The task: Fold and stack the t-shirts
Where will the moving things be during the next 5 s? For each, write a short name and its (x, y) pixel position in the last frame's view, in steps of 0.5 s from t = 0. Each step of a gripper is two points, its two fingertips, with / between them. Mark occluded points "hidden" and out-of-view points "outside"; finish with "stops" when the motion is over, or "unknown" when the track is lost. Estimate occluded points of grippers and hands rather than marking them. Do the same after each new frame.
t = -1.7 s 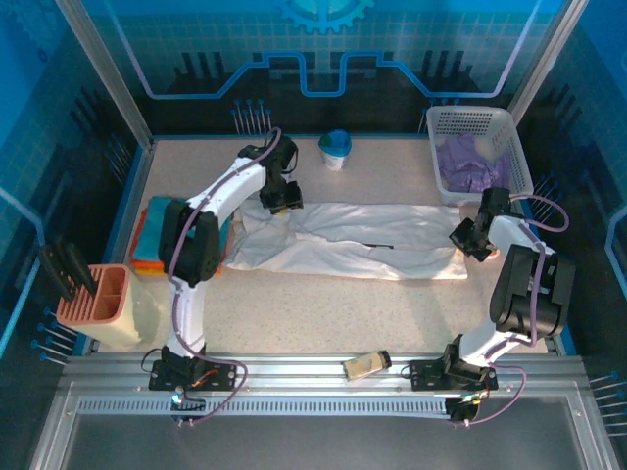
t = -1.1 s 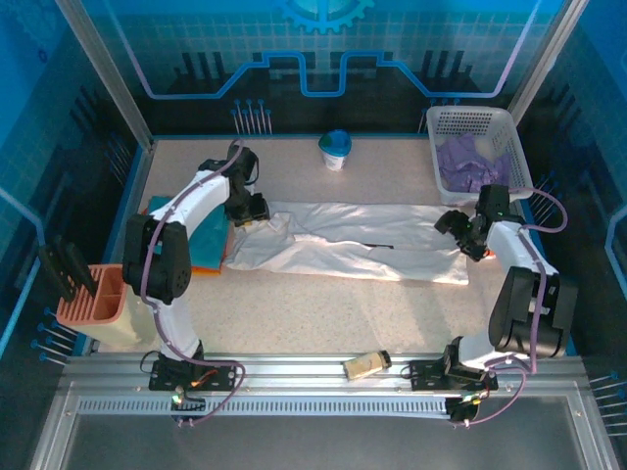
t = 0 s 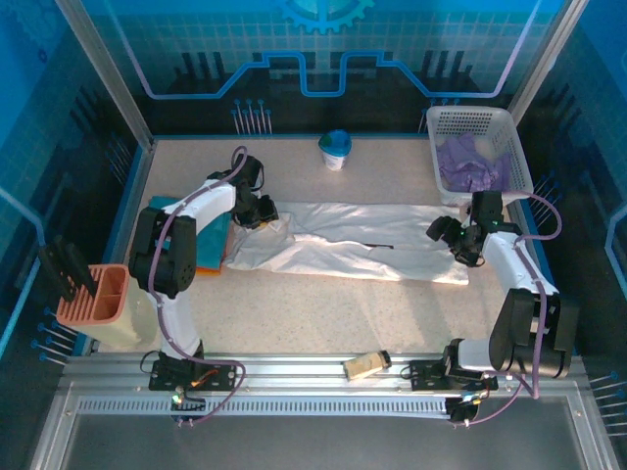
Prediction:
robot's left gripper: (267, 224)/(273, 221) (267, 224)/(273, 221) (264, 227)/(273, 224) (268, 227)/(269, 226) (262, 197)/(262, 197) (260, 196)/(270, 195) (283, 245)/(298, 239) (292, 241)/(304, 235) (302, 226)/(303, 225) (306, 217)/(310, 217) (284, 233)/(301, 232)

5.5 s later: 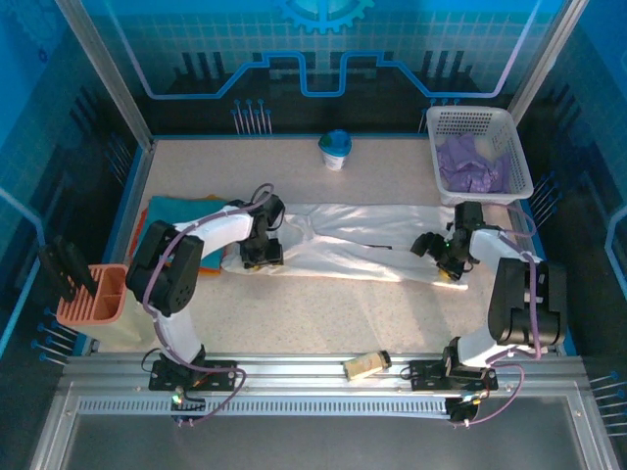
white t-shirt: (345, 243) (346, 244) (345, 245) (345, 245) (337, 247) (308, 255) (294, 258) (294, 258) (294, 253) stops
robot's left gripper: (258, 267)/(275, 266) (255, 268)/(271, 266) (264, 233)/(280, 231) (271, 242)/(286, 241) (280, 224)/(294, 223) (289, 201)/(303, 202) (277, 181)/(293, 181) (262, 212)/(277, 209) (272, 202)/(286, 199) (271, 192)/(286, 187) (255, 228)/(273, 222)
robot's right gripper: (416, 254)/(439, 270) (429, 254)/(452, 272) (410, 232)/(435, 242) (395, 245)/(415, 248) (363, 267)/(384, 265) (284, 296)/(307, 296) (285, 267)/(314, 263) (319, 291)/(341, 286) (326, 301)/(347, 300) (329, 300)/(360, 301) (340, 303)/(358, 304)

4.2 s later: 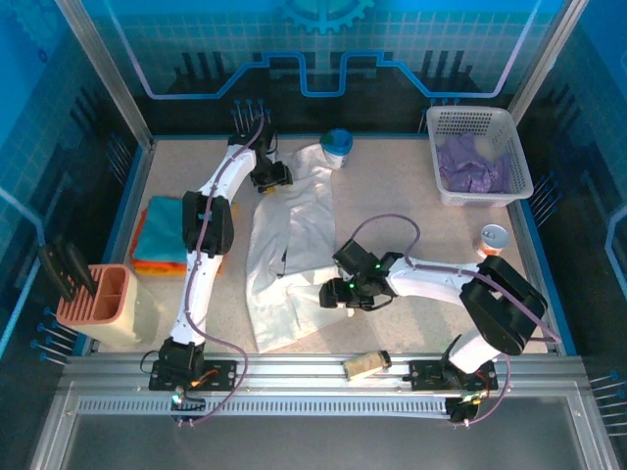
white t-shirt: (294, 249) (294, 248) (295, 248) (296, 248) (297, 248) (299, 249) (300, 249) (302, 250) (309, 255) (308, 246) (305, 231)
robot's left gripper: (273, 191)/(286, 187) (263, 201)/(280, 195) (249, 273)/(265, 266) (250, 328)/(264, 321) (251, 347)/(267, 339) (248, 349)/(264, 343) (249, 349)/(257, 346) (264, 340)/(264, 340) (274, 343)/(274, 343) (276, 318)/(277, 318) (268, 270)/(268, 269)
robot's right gripper: (326, 303)/(348, 304) (332, 297)/(363, 299) (342, 303)/(357, 304) (342, 313)/(350, 314) (354, 330)/(354, 330) (353, 331)/(354, 331) (355, 331)/(355, 331) (358, 333)/(358, 333) (367, 339)/(368, 339) (363, 312)/(364, 312) (354, 262)/(355, 262)

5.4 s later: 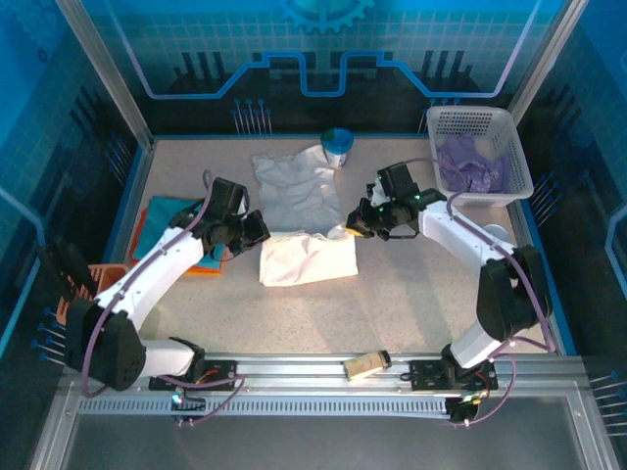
robot's left gripper: (266, 237)/(266, 237) (267, 220)/(267, 220) (256, 222)/(266, 213) (263, 213)/(274, 204) (288, 254)/(300, 248) (288, 265)/(299, 262) (279, 262)/(293, 258) (270, 284)/(283, 280) (263, 274)/(274, 269) (270, 267)/(278, 264) (271, 274)/(271, 274)
robot's right gripper: (347, 229)/(347, 229) (337, 215)/(337, 215) (328, 200)/(340, 211) (337, 212)/(354, 226) (315, 215)/(332, 228) (303, 195)/(319, 208) (317, 198)/(333, 210) (344, 249)/(357, 257) (350, 251)/(360, 255) (349, 244)/(355, 247) (348, 249)/(351, 251)

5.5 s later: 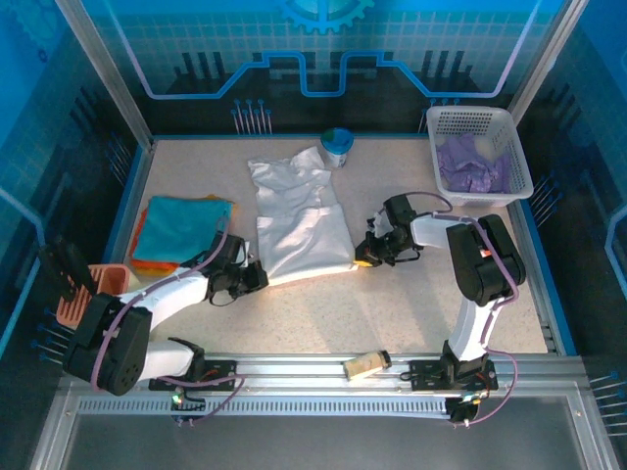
white t-shirt: (301, 218) (305, 225) (305, 225) (305, 225) (305, 225) (305, 225) (304, 224) (307, 227) (320, 248) (326, 260) (324, 244)
robot's left gripper: (266, 282)/(266, 282) (260, 291)/(273, 285) (262, 296)/(273, 288) (263, 295)/(272, 288) (265, 294)/(273, 287) (268, 292)/(275, 287) (276, 285)/(279, 283) (281, 278)/(281, 278) (280, 307)/(280, 307) (288, 312)/(288, 312) (286, 273)/(286, 273)
robot's right gripper: (355, 262)/(355, 262) (354, 265)/(364, 270) (351, 265)/(365, 272) (346, 269)/(360, 274) (351, 268)/(367, 271) (344, 271)/(360, 272) (347, 271)/(356, 272) (353, 272)/(354, 272) (369, 299)/(369, 299) (379, 306)/(379, 307) (372, 255)/(373, 255)

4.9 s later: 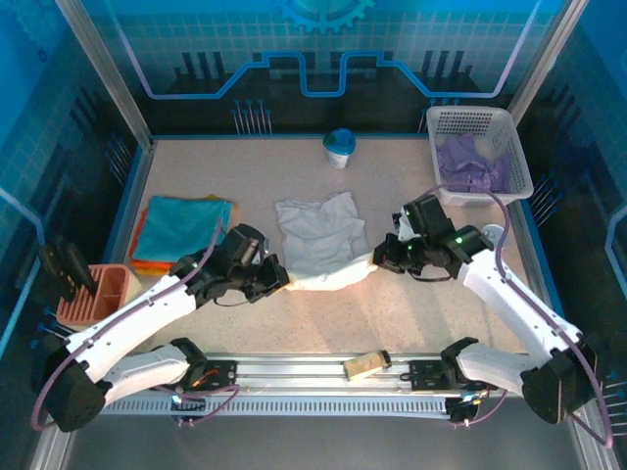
white t-shirt: (324, 245) (325, 240) (325, 236) (323, 234) (322, 231) (321, 228) (320, 225) (320, 225) (322, 226) (324, 227) (326, 228)
robot's left gripper: (288, 282)/(288, 282) (283, 252)/(283, 252) (282, 233)/(282, 233) (284, 212)/(284, 212) (282, 209)/(282, 209) (286, 195)/(288, 193) (270, 190)/(280, 179) (303, 215)/(313, 205) (303, 237)/(313, 227) (288, 244)/(297, 234) (293, 199)/(303, 189)
robot's right gripper: (374, 261)/(375, 262) (362, 242)/(363, 243) (360, 228)/(361, 229) (357, 211)/(357, 212) (354, 211)/(354, 211) (352, 199)/(354, 201) (358, 183)/(368, 201) (333, 204)/(342, 219) (323, 222)/(331, 237) (334, 227)/(343, 242) (328, 187)/(338, 201)

